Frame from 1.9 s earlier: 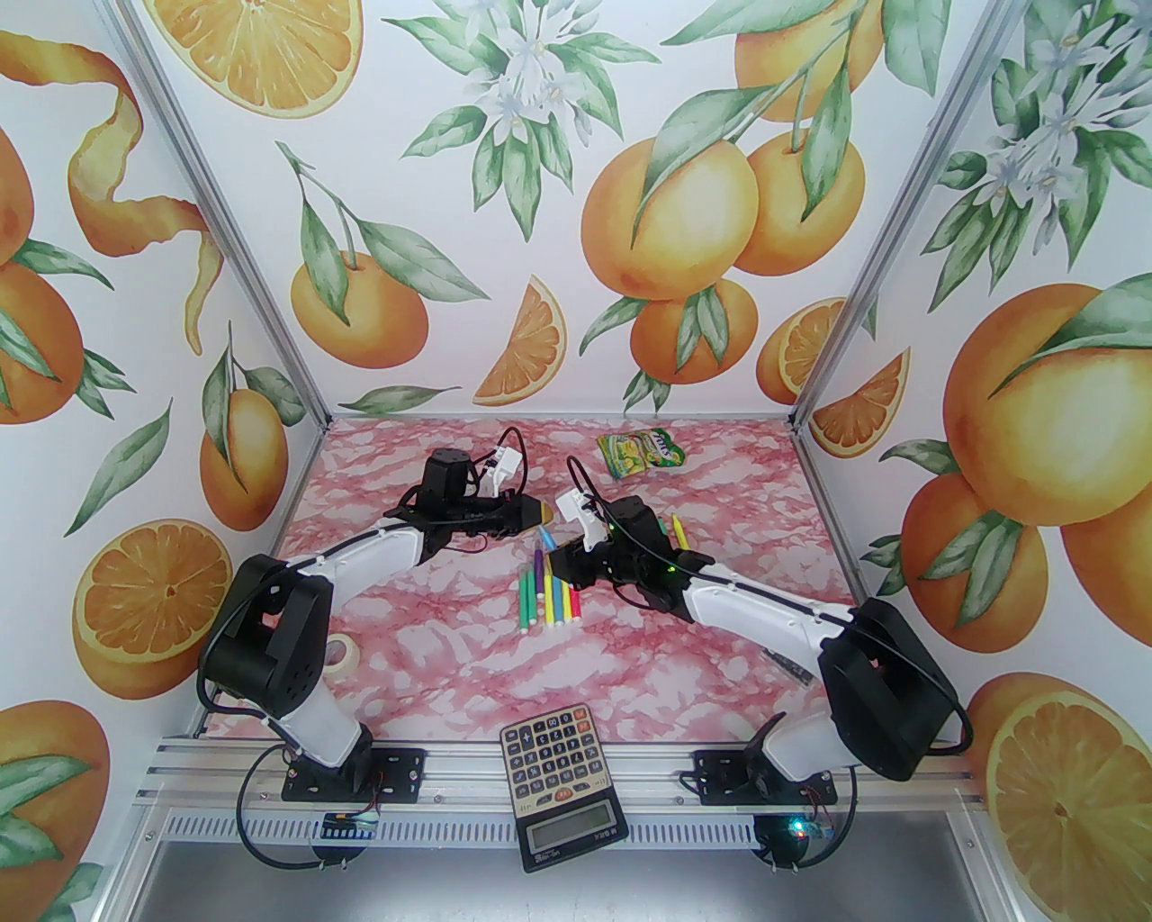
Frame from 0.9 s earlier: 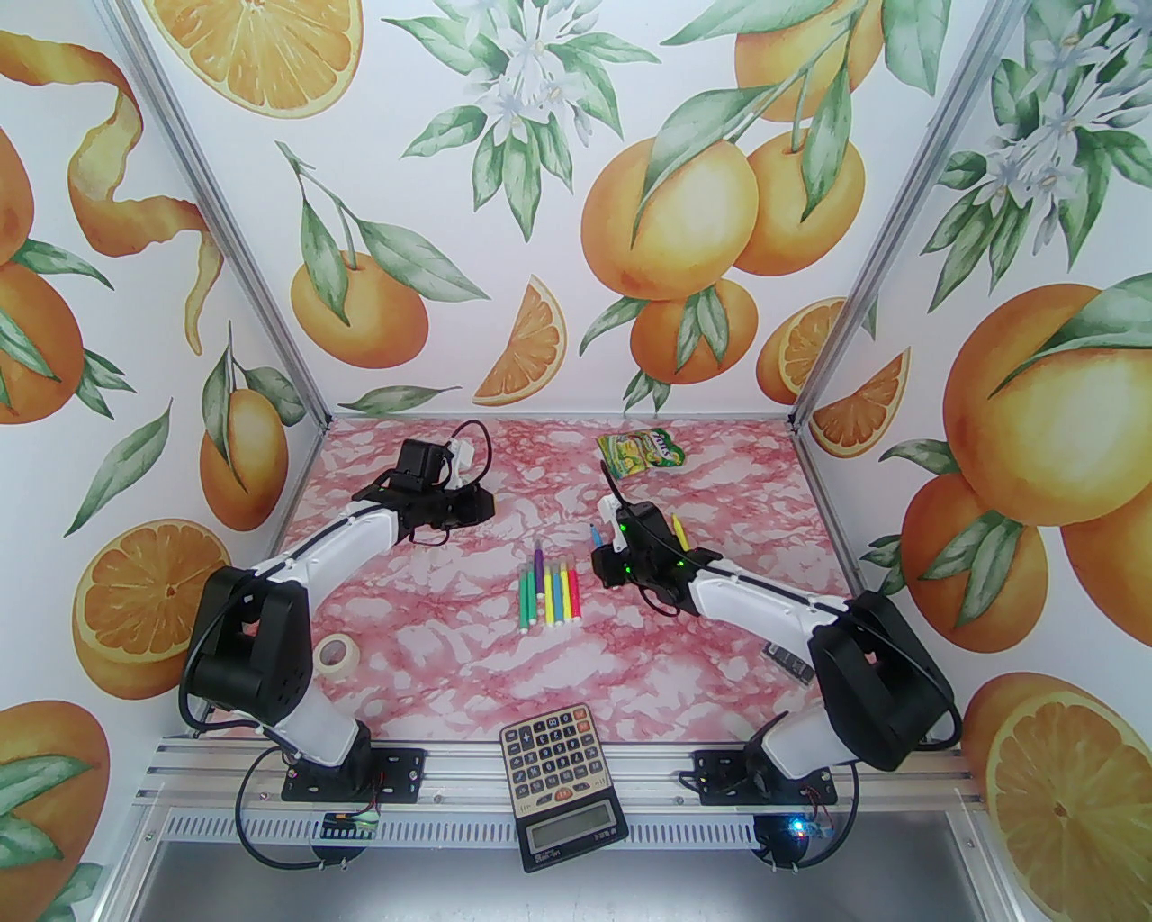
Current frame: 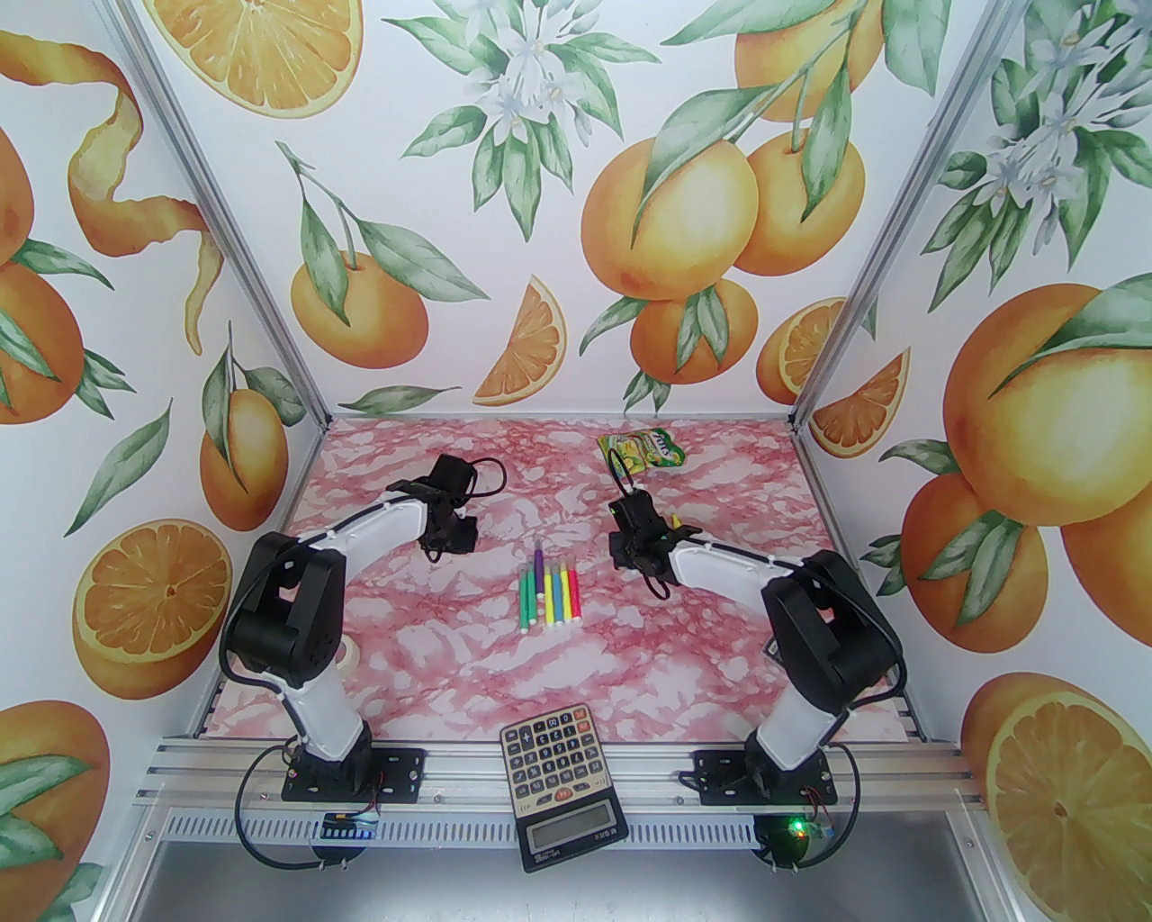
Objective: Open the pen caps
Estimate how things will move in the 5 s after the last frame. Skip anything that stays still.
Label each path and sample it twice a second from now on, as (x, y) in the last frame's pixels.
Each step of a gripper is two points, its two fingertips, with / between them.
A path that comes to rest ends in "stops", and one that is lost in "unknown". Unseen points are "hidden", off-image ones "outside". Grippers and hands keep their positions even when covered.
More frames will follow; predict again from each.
left gripper: (461, 544)/(454, 542) (454, 546)/(446, 544) (450, 547)/(441, 544) (463, 541)/(455, 535) (475, 535)/(468, 526) (497, 538)/(495, 526) (499, 535)/(497, 522) (491, 535)/(490, 522) (491, 535)/(490, 522) (493, 535)/(491, 522) (509, 534)/(507, 520)
right gripper: (628, 555)/(635, 553) (636, 557)/(646, 555) (641, 558)/(653, 556) (625, 557)/(637, 554) (610, 556)/(623, 553) (576, 580)/(587, 574) (569, 594)/(581, 591) (572, 596)/(583, 592) (586, 592)/(594, 588) (587, 591)/(594, 587) (576, 580)/(583, 576)

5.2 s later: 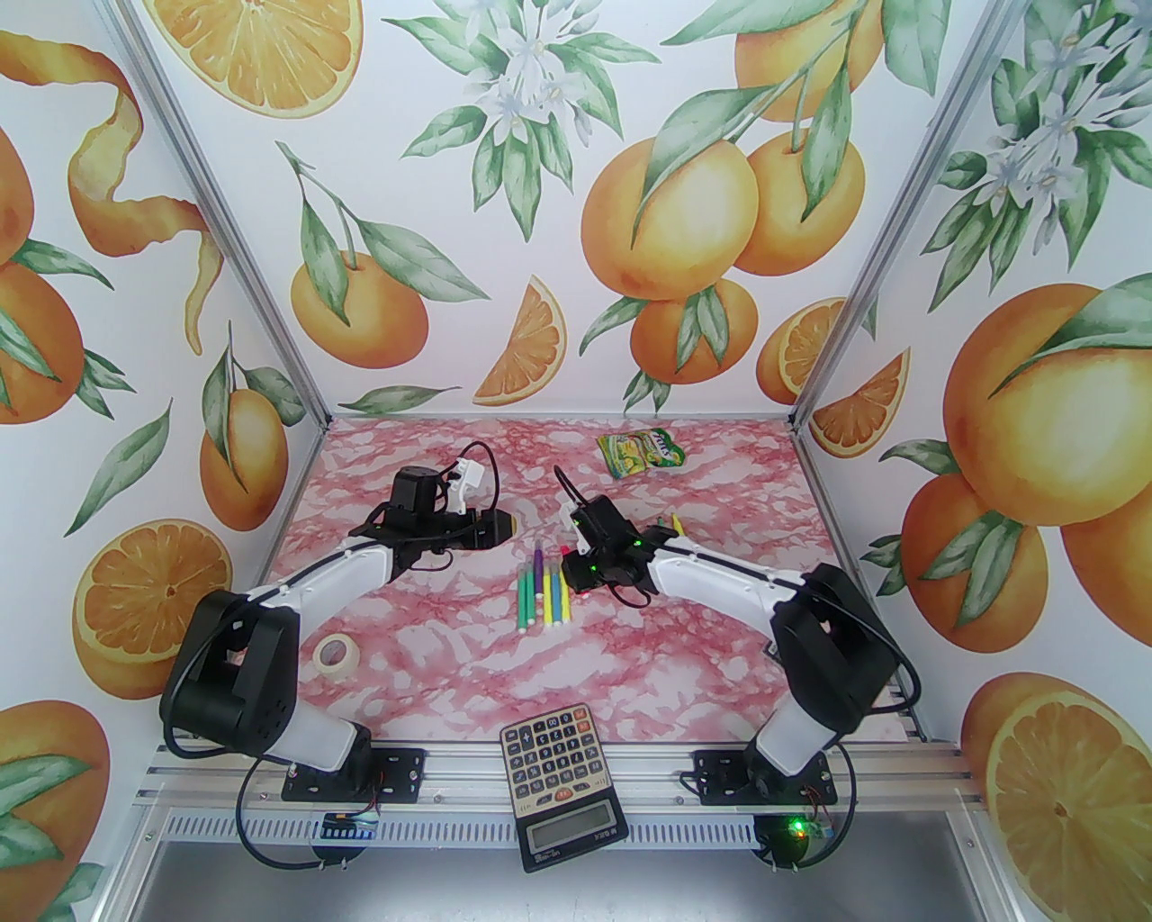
pink pen: (574, 569) (557, 555) (551, 556) (551, 556) (551, 555) (554, 557) (569, 566) (590, 558) (608, 544) hidden (637, 555)
translucent pink pen cap: (562, 544) (544, 527) (538, 525) (539, 523) (540, 520) (538, 516) (525, 506) (508, 499) hidden hidden hidden
left gripper: (517, 533)/(515, 519) (536, 531)/(534, 517) (540, 524)/(539, 510) (542, 521)/(540, 510) (544, 516)/(542, 509) (541, 513)/(539, 505) (526, 502)/(525, 494) (501, 504)/(501, 497) (474, 524)/(472, 518) (461, 541)/(455, 538) (458, 548)/(450, 545)
right gripper: (571, 574)/(578, 571) (555, 565)/(562, 562) (549, 565)/(556, 562) (549, 565)/(556, 562) (549, 565)/(556, 562) (553, 569)/(560, 565) (570, 583)/(578, 579) (589, 574)/(596, 571) (609, 558)/(616, 556) (624, 558)/(632, 557) (632, 564)/(640, 562)

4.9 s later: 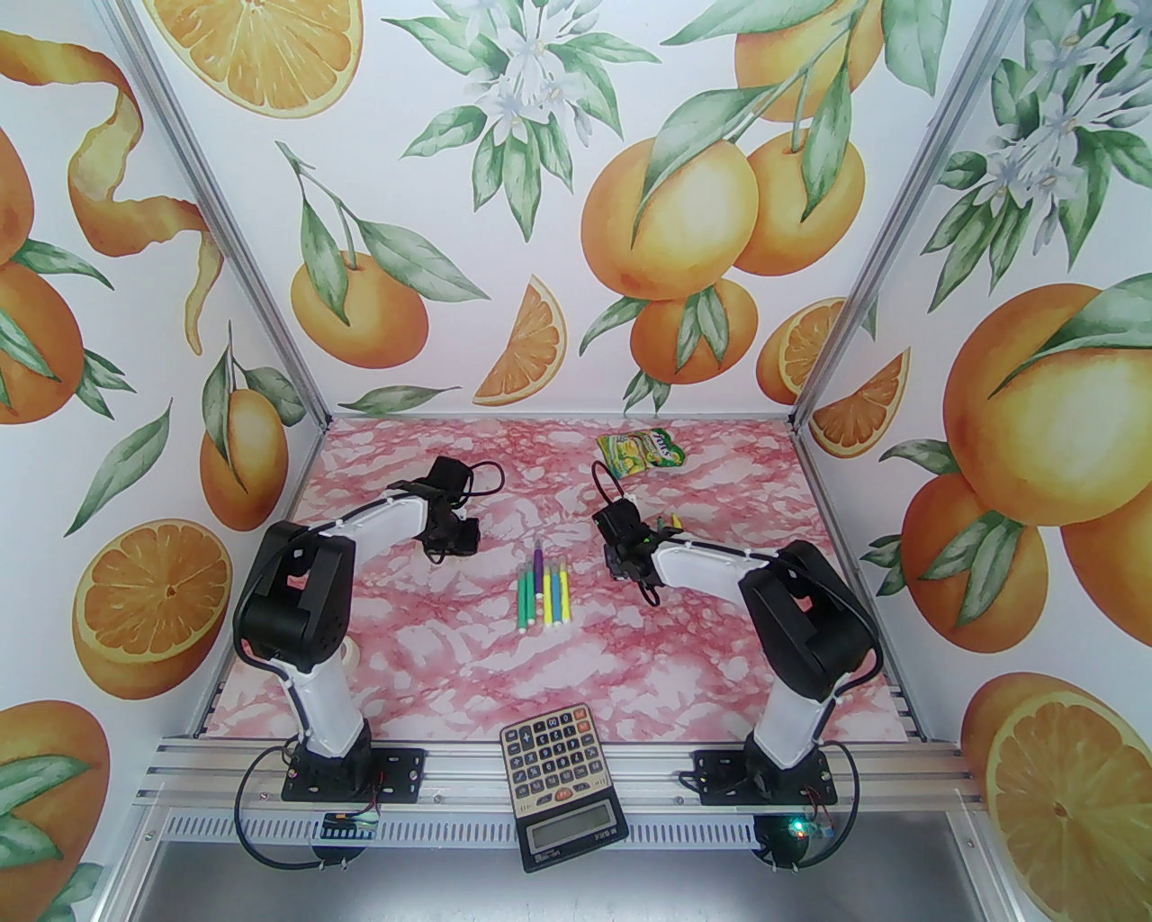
yellow pen: (565, 592) (565, 592) (565, 592) (565, 592) (565, 592) (565, 592) (565, 592) (572, 590) (579, 584) (572, 577) (554, 565)
translucent yellow pen cap: (562, 564) (562, 564) (562, 564) (562, 564) (562, 564) (562, 564) (562, 564) (563, 562) hidden (558, 550) (540, 537)
left gripper: (457, 547)/(450, 546) (462, 548)/(452, 545) (466, 549)/(454, 544) (486, 531)/(479, 520) (492, 530)/(488, 517) (490, 529)/(488, 517) (482, 533)/(481, 520) (481, 535)/(479, 523) (483, 536)/(481, 524) (497, 534)/(495, 521) (521, 533)/(519, 519)
right gripper: (634, 564)/(641, 562) (625, 564)/(635, 562) (617, 564)/(630, 562) (592, 565)/(605, 562) (574, 576)/(587, 572) (560, 592)/(572, 589) (560, 600)/(572, 596) (569, 597)/(578, 594) (577, 593)/(584, 590) (570, 585)/(578, 582) (553, 573)/(561, 570)

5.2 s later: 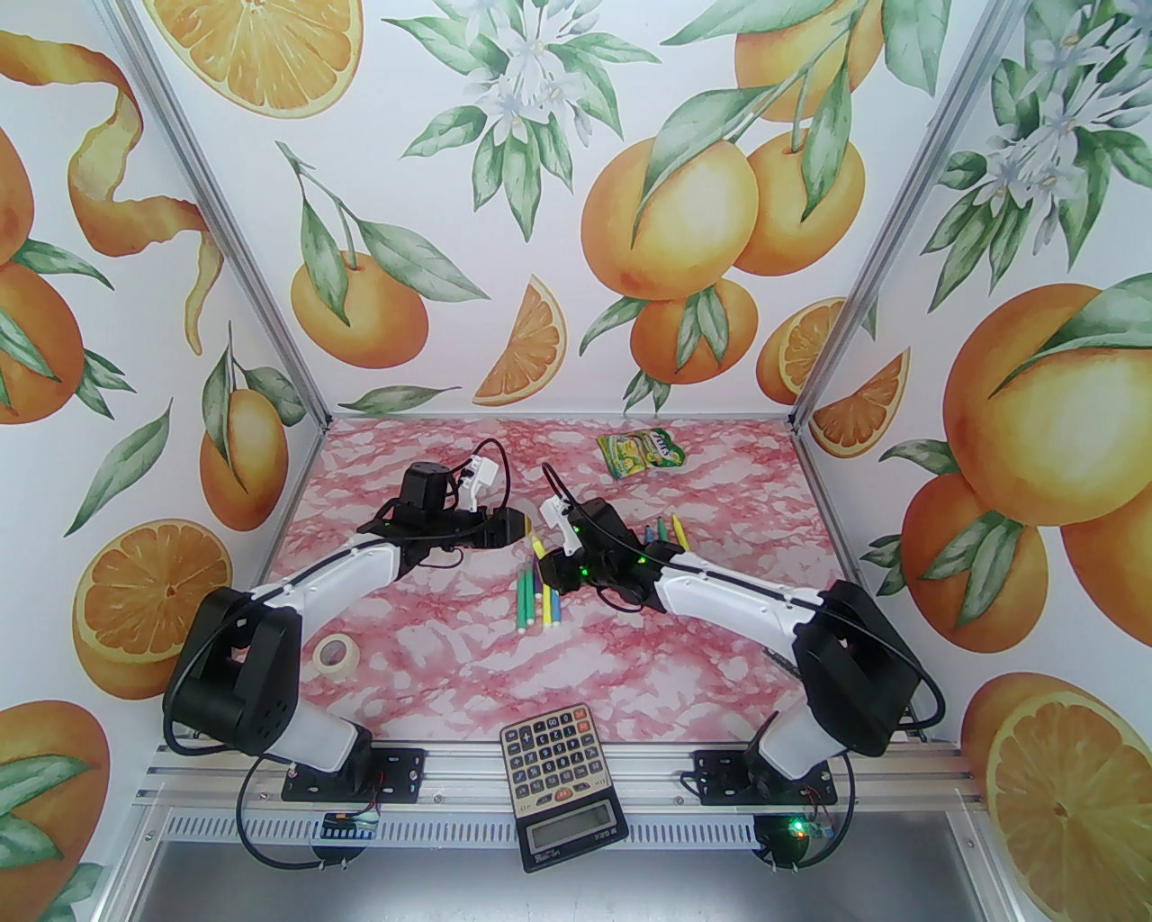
yellow pen: (547, 562) (547, 565) (547, 562) (547, 560) (551, 560) (552, 557) (570, 570) (597, 564) (615, 551) (624, 559) (626, 560)
translucent yellow pen cap: (533, 533) (531, 537) (535, 531) (538, 527) (537, 523) (534, 518) (519, 499) hidden hidden hidden hidden
left gripper: (529, 533)/(527, 519) (536, 529)/(535, 515) (539, 526)/(538, 515) (541, 523)/(540, 515) (541, 521)/(539, 514) (538, 518)/(536, 511) (522, 502)/(521, 494) (502, 512)/(499, 506) (485, 539)/(479, 535) (472, 552)/(465, 550) (471, 553)/(462, 550)
right gripper: (547, 571)/(554, 567) (545, 573)/(553, 569) (545, 573)/(553, 569) (545, 571)/(553, 568) (550, 571)/(557, 567) (553, 569)/(560, 565) (572, 581)/(579, 578) (597, 575)/(604, 573) (612, 563)/(619, 561) (620, 568)/(627, 566) (622, 569)/(631, 567)

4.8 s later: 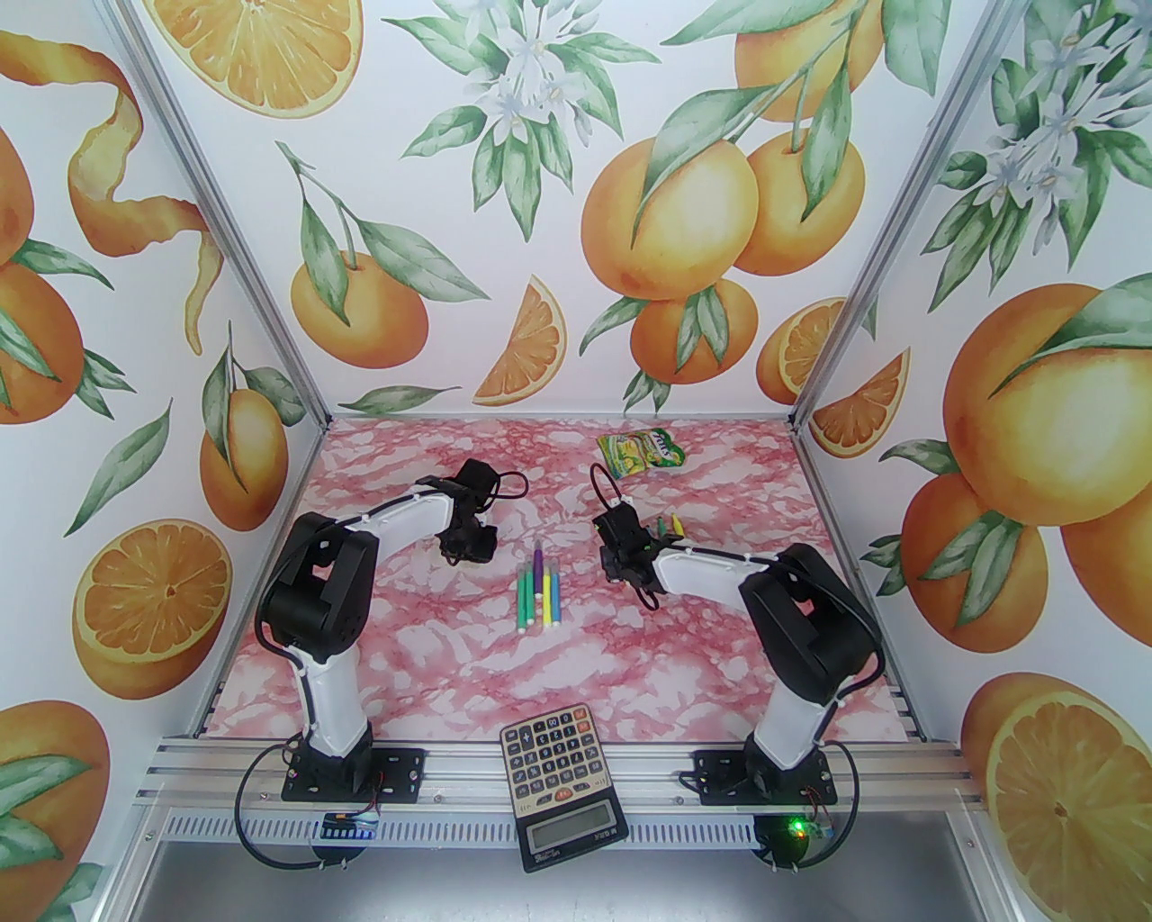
right gripper: (623, 569)/(630, 567) (620, 569)/(632, 567) (601, 577)/(613, 575) (577, 588)/(590, 585) (554, 598)/(567, 595) (553, 599)/(566, 595) (556, 598)/(569, 594) (554, 598)/(567, 594) (549, 598)/(562, 594) (554, 598)/(564, 594) (563, 596)/(570, 593)

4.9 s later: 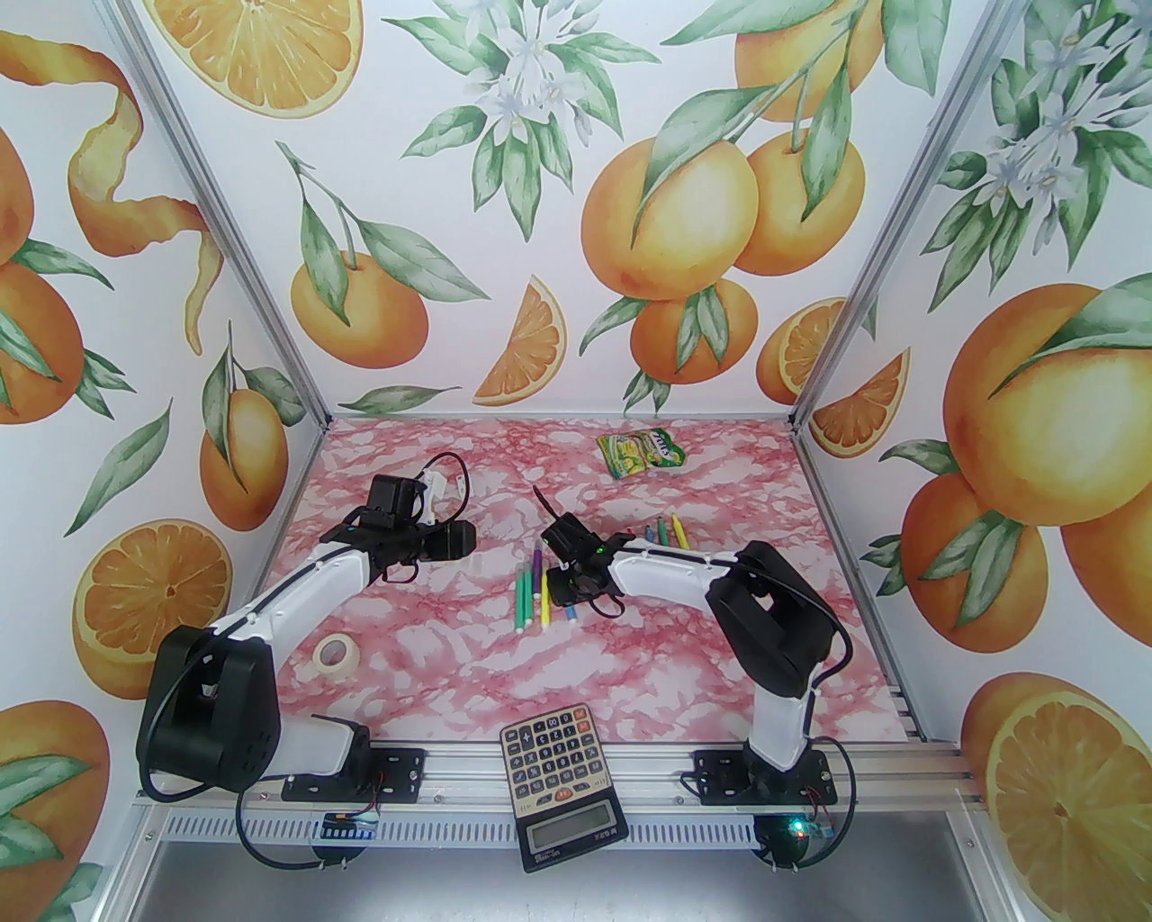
blue pen: (565, 592) (573, 590) (569, 581) (549, 571) (544, 566) (544, 565) (545, 563) (547, 562) (548, 562) (556, 571) (581, 567)
translucent blue pen cap: (558, 564) hidden (554, 547) (537, 543) (531, 536) (531, 533) (535, 529) (535, 525) (534, 522) (520, 511) hidden
left gripper: (473, 546)/(472, 533) (477, 543)/(476, 530) (493, 539)/(492, 525) (528, 538)/(526, 524) (539, 531)/(537, 516) (538, 529)/(537, 517) (541, 524)/(539, 515) (540, 522)/(538, 514) (538, 521)/(536, 514) (522, 511)/(520, 504) (499, 504)/(499, 497)
right gripper: (562, 596)/(569, 594) (570, 593)/(577, 590) (565, 582)/(572, 579) (547, 573)/(554, 569) (542, 570)/(549, 566) (542, 571)/(549, 567) (542, 569)/(549, 566) (544, 570)/(551, 567) (547, 572)/(555, 568) (558, 583)/(565, 580) (583, 582)/(590, 578)

